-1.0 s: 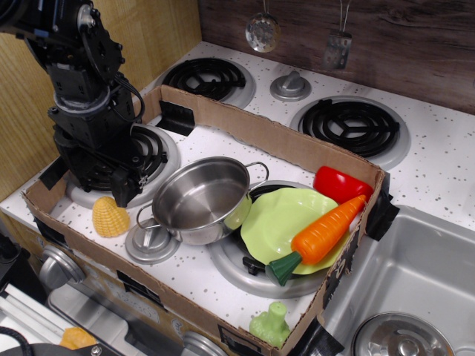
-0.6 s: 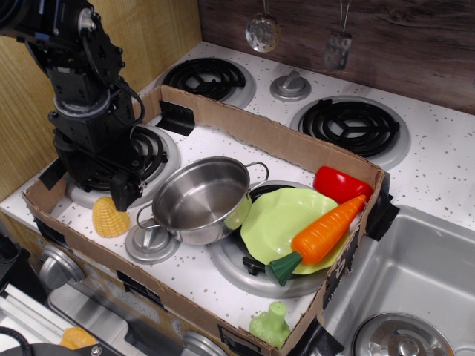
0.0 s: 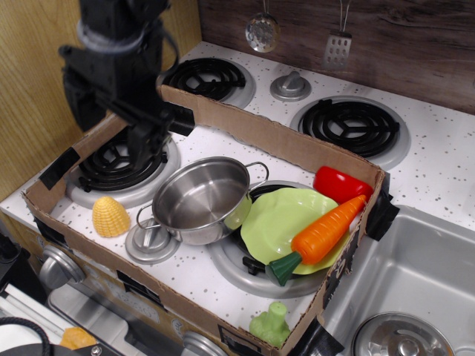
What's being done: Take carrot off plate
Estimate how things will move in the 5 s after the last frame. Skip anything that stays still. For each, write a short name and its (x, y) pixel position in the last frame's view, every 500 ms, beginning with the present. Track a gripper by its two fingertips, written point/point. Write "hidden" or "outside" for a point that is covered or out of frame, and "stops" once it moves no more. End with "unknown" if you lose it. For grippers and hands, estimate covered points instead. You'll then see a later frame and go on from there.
orange toy carrot with green top: (318, 238) (318, 238) (318, 238) (316, 238) (313, 237) (308, 230) (295, 197) (270, 161) (193, 116) (131, 130) (116, 145)
black robot gripper: (88, 129)/(140, 166) (198, 121)/(262, 156) (256, 175)/(325, 205) (271, 212)/(333, 239) (276, 230)/(329, 254) (278, 239)/(323, 259) (265, 206)/(311, 225) (239, 171)/(285, 188) (168, 126)/(206, 143) (108, 140)/(143, 157) (92, 152)/(129, 170)

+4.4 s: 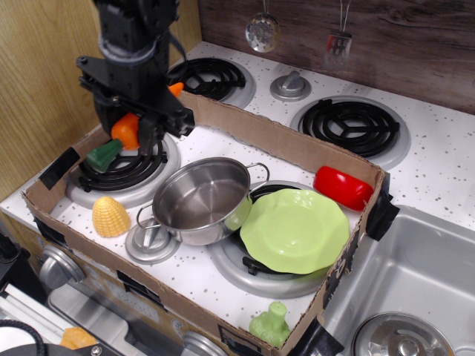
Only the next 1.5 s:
orange toy carrot with green top: (134, 127) (119, 142) (103, 157) (88, 172)
black robot gripper: (111, 137)/(146, 154) (95, 150)/(132, 167) (79, 162)/(118, 180) (63, 175)/(104, 193)

